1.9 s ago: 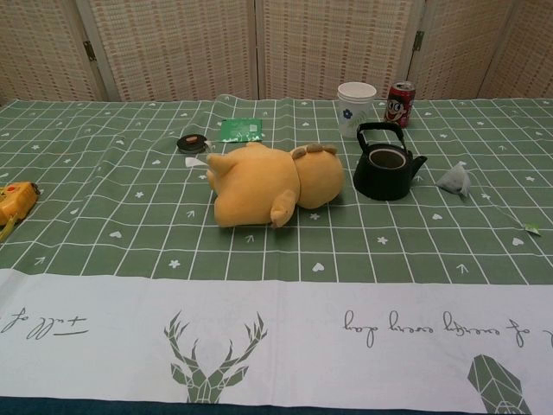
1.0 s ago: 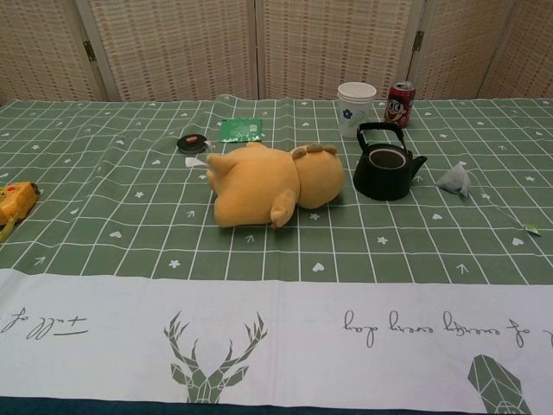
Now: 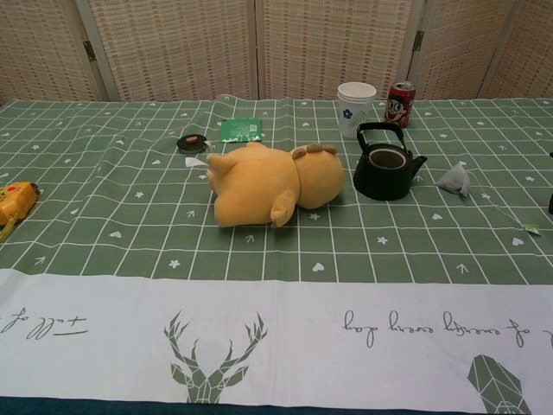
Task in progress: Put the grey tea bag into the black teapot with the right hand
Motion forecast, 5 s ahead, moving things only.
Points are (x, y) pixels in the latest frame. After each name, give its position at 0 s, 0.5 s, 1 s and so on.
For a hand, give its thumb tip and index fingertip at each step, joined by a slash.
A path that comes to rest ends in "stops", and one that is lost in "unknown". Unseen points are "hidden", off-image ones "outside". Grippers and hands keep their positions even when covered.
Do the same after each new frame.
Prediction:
grey tea bag: (455, 180) (455, 180) (455, 180) (455, 180) (455, 180) (455, 180) (457, 182) (459, 182) (465, 182) (516, 189) (486, 165)
right robot hand: (551, 235)/(550, 212) (551, 240)/(549, 219) (541, 241)/(528, 220) (533, 239)/(521, 220) (530, 237)/(520, 222) (531, 237)/(524, 227) (538, 238)/(538, 231) (543, 236)/(545, 229) (543, 200)/(545, 194) outside (505, 44)/(506, 37)

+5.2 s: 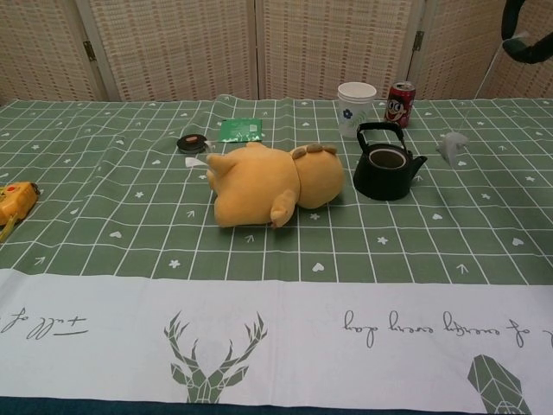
grey tea bag: (453, 147) (411, 142) (394, 156) (389, 157) (387, 157) hidden hidden hidden (387, 157) stops
right robot hand: (505, 44)/(506, 37) (455, 50)/(455, 44) (418, 63)/(418, 57) (395, 91)/(396, 83) (372, 159)/(371, 152) (368, 198)/(365, 192) (377, 216)/(364, 196) (399, 197)/(387, 172) (424, 159)/(420, 142) (432, 142)/(422, 127) (418, 154)/(398, 132)

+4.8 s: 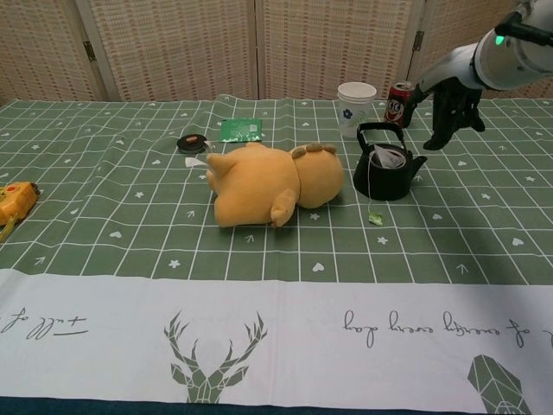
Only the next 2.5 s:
right robot hand: (424, 147)/(404, 126) (409, 164)/(389, 142) (399, 179)/(380, 156) (400, 176)/(380, 151) (450, 132)/(416, 88) outside

